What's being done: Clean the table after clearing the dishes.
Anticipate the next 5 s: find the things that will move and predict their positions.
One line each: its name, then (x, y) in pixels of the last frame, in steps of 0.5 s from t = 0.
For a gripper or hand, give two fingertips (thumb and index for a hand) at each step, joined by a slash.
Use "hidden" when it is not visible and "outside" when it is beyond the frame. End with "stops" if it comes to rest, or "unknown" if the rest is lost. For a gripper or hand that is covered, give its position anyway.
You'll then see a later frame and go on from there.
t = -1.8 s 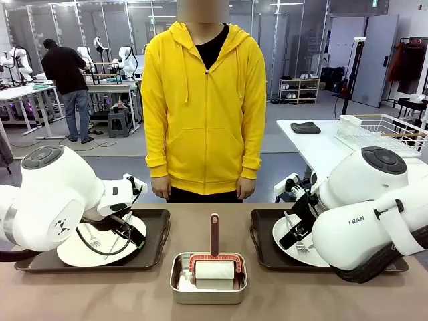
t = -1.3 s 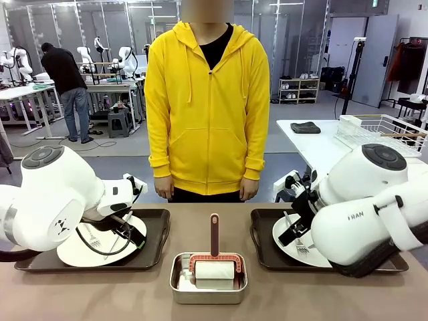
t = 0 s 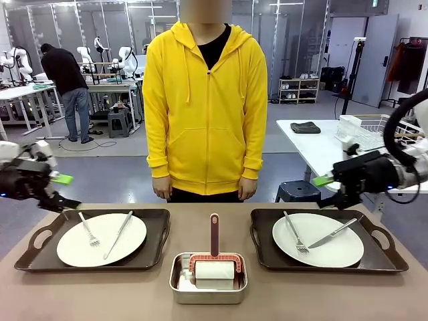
dark brown tray: (98, 241) (98, 241) (98, 241) (98, 241) (98, 241) (98, 241) (124, 224) (219, 180) (282, 145) (304, 143) (321, 146)
white plate: (102, 239) (102, 239) (102, 239) (102, 239) (102, 239) (102, 239) (128, 222) (221, 177) (283, 143) (302, 140) (319, 144)
metal fork: (89, 230) (89, 230) (89, 230) (89, 230) (89, 230) (89, 230) (110, 215) (202, 177) (274, 146) (294, 143) (311, 146)
metal knife: (118, 235) (118, 235) (118, 235) (118, 235) (118, 235) (118, 235) (141, 217) (225, 174) (280, 140) (296, 139) (313, 142)
hand on the left: (171, 195)/(169, 199) (172, 196)/(169, 200) (173, 196)/(170, 201) (152, 195)/(147, 201) (106, 198)/(98, 204) (73, 213)/(61, 217) (79, 205)/(66, 210) (169, 180)/(159, 184) (259, 154)/(253, 159) (304, 150)/(297, 155) (321, 153)/(315, 159)
hand on the right: (239, 195)/(241, 200) (240, 196)/(243, 201) (242, 197)/(244, 202) (228, 195)/(230, 201) (197, 197)/(200, 204) (170, 212)/(176, 220) (180, 199)/(187, 204) (232, 160)/(240, 162) (261, 132)/(267, 131) outside outside
robot's left gripper: (67, 182)/(77, 204) outside/(9, 198) outside outside outside outside outside outside outside outside (0, 166)/(8, 180)
robot's right gripper: (321, 205)/(318, 183) (395, 199)/(398, 172) outside stops

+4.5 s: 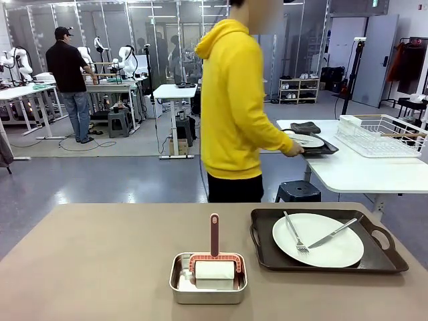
dark brown tray: (304, 143) (321, 146) (323, 146) stops
white plate: (302, 140) (319, 144) (321, 144) stops
metal fork: (294, 143) (311, 146) (314, 146) (317, 145) (319, 145) (321, 143) (325, 108) (323, 105) (326, 101) (327, 99) (321, 102)
metal knife: (296, 139) (313, 142) (315, 142) stops
dark gray cloth: (306, 128) (306, 128) (306, 128) (306, 128) (306, 128) hidden (324, 100) (328, 107) (327, 106) (315, 101) (319, 105)
hand on the left: (304, 150)/(297, 155) (321, 153)/(315, 159) (322, 149)/(315, 154) (323, 144)/(315, 150) (327, 142)/(319, 146) (323, 141)/(316, 145) (332, 106)/(333, 112) (325, 104)/(323, 111) (330, 101)/(325, 105) (324, 99)/(324, 105) (315, 99)/(315, 105)
hand on the right: outside outside outside outside outside outside (318, 100)/(324, 97) (320, 104)/(329, 103) (318, 103)/(327, 100) (309, 96)/(316, 96) (313, 99)/(322, 100)
robot's left gripper: outside (0, 166)/(8, 180) (109, 148)/(110, 149) (177, 174)/(179, 166) (197, 207)/(202, 196) (198, 208)/(203, 197) (200, 209)/(204, 198) (207, 219)/(210, 206) (215, 225)/(216, 212) (218, 232)/(218, 220) (215, 238)/(216, 227)

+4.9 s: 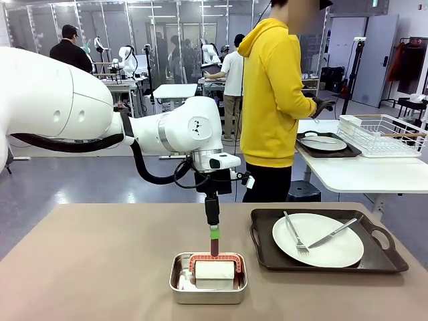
pink lint roller: (215, 257) (215, 257) (215, 257) (215, 258) (211, 237) (175, 204) (158, 218) (154, 218) (150, 219) (149, 225) (151, 237)
metal fork: (322, 103) (316, 97) (336, 88) (350, 111) (349, 123) hidden hidden hidden hidden hidden hidden
metal knife: (318, 141) (318, 141) (318, 141) (318, 141) (318, 141) (318, 141) (325, 141) (324, 130) (324, 118) (322, 113) (318, 113)
dark gray cloth: (320, 106) (316, 102) (324, 91) hidden hidden hidden hidden hidden (327, 116) (324, 116) (320, 116)
hand on the left: (316, 100)/(316, 106) (312, 94)/(312, 100) (336, 88)/(338, 92) (352, 106)/(350, 114) (356, 109)/(352, 116) (319, 140)/(312, 144) (330, 140)/(322, 145) (326, 127)/(320, 132) (323, 113)/(318, 119) (320, 108)/(317, 115) (317, 108)/(315, 116)
hand on the right: (314, 100)/(323, 102) (308, 96)/(317, 96) (318, 88)/(324, 86) outside outside outside outside outside (320, 110)/(328, 112) (318, 109)/(326, 112) (315, 108)/(323, 111)
robot's left gripper: (216, 238)/(217, 227) (215, 239)/(216, 231) (215, 238)/(215, 236) (215, 238)/(215, 236) (212, 216)/(211, 213) (173, 183)/(168, 184) (152, 198)/(146, 200) (152, 196)/(146, 198) (143, 196)/(138, 198) (141, 209)/(136, 212) (141, 221)/(137, 225)

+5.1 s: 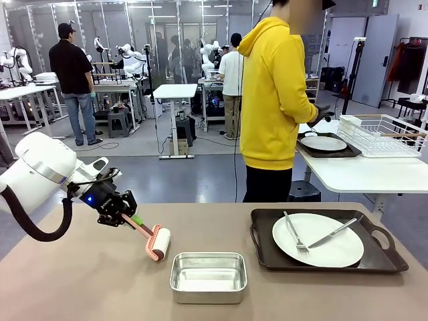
pink lint roller: (151, 239) (136, 239) (116, 239) (84, 238) (55, 236) (41, 234) (38, 221) (37, 215) (37, 215) (49, 210) (87, 202)
white plate: (324, 143) (324, 143) (324, 143) (324, 143) (324, 143) (324, 143) (324, 143) (324, 143) (324, 142) (320, 133) (321, 120)
metal knife: (318, 112) (320, 107) (320, 107) (319, 109) (325, 107) (341, 114) hidden hidden hidden hidden hidden
dark gray cloth: (319, 116) (320, 105) (321, 106) (319, 110) (313, 103) (306, 107) hidden hidden hidden hidden (326, 104)
hand on the left: (317, 108)/(314, 116) (320, 105)/(318, 112) (320, 106)/(319, 112) (319, 109)/(317, 116) (327, 108)/(327, 115) (345, 108)/(342, 117) (351, 118)/(347, 126) (338, 138)/(329, 144) (330, 146)/(317, 150) (329, 133)/(319, 139) (328, 117)/(323, 125)
hand on the right: (314, 108)/(322, 110) (311, 98)/(319, 101) (311, 99)/(319, 102) (312, 104)/(320, 106) (310, 97)/(316, 98) outside outside outside outside outside (318, 103)/(327, 99)
robot's left gripper: (141, 222)/(136, 226) (129, 223)/(124, 227) (104, 224)/(100, 227) (72, 222)/(69, 226) (37, 219)/(33, 222) (27, 216)/(21, 219) (31, 201)/(25, 203) (35, 196)/(28, 197) (32, 197)/(25, 198) (34, 196)/(27, 197) (91, 179)/(87, 177)

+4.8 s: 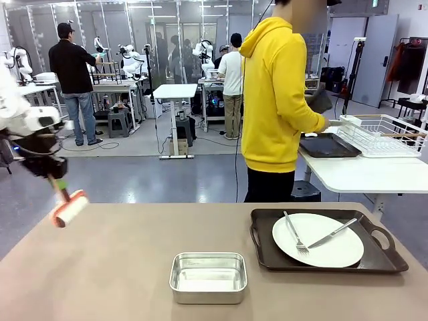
pink lint roller: (67, 203) (118, 200) (162, 219) (190, 237) (206, 248) (207, 251) (206, 254) (206, 256) stops
white plate: (320, 123) (324, 116) (341, 116) (333, 116) (333, 118) (330, 119) (341, 118) (365, 117) (390, 116) (397, 118) (399, 121)
dark gray cloth: (319, 102) (338, 106) (320, 122) (336, 116) (332, 112) (335, 113) (335, 114) (323, 114) (312, 115) hidden hidden
hand on the left: (330, 122)/(324, 128) (324, 111)/(322, 120) (337, 114)/(331, 121) (331, 111)/(327, 120) (331, 114)/(326, 122) (332, 112)/(325, 121) (346, 107)/(342, 116) (372, 104)/(370, 112) (398, 100)/(399, 108) (393, 106)/(392, 114) (381, 115)/(377, 124)
hand on the right: (310, 101)/(319, 96) (328, 106)/(339, 104) (317, 120)/(325, 122) (328, 113)/(339, 113) (324, 110)/(334, 108) (326, 110)/(336, 109) outside outside outside outside outside
robot's left gripper: (66, 184)/(60, 183) (118, 184)/(115, 181) (159, 203)/(159, 197) (192, 224)/(193, 218) (210, 231)/(211, 225) (208, 236)/(209, 230) (207, 241)/(207, 236) (208, 243)/(208, 237) (208, 243)/(208, 238) (207, 246)/(208, 233) (205, 227)/(206, 211)

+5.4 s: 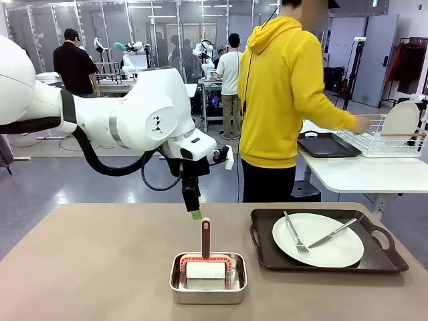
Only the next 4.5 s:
hand on the left: (370, 122)/(365, 131) (308, 151)/(303, 158) (287, 165)/(281, 170) (291, 165)/(282, 169) (276, 165)/(269, 169) (257, 166)/(251, 171) (176, 182)/(173, 187) (164, 181)/(162, 187) (179, 191)/(177, 195) (185, 197)/(183, 202)
hand on the right: outside (299, 124)/(305, 123) (295, 124)/(300, 125) outside outside (274, 156)/(278, 160) (245, 169)/(248, 174) (240, 179)/(242, 184) (247, 195)/(249, 199) (259, 198)/(262, 203)
robot's left gripper: (198, 217)/(198, 195) (182, 199)/(182, 179) (187, 204)/(187, 184) (187, 204)/(187, 183) (184, 191)/(182, 177) (89, 155)/(94, 164) outside outside stops

